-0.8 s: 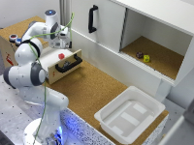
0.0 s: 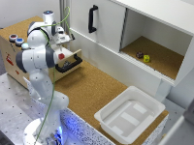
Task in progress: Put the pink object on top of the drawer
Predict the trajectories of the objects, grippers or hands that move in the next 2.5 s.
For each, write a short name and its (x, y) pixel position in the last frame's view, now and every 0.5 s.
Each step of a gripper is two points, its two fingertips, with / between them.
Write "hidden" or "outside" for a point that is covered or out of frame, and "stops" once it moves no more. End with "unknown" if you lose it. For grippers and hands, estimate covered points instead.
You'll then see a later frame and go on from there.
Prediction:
pink die: (62, 56) (62, 56) (62, 56) (63, 56) (61, 51) (53, 42)
gripper: (61, 47)/(51, 50) (67, 49)/(57, 52) (68, 51)/(59, 54) (68, 52)/(60, 54) (65, 50)/(62, 50) (56, 38)/(52, 40)

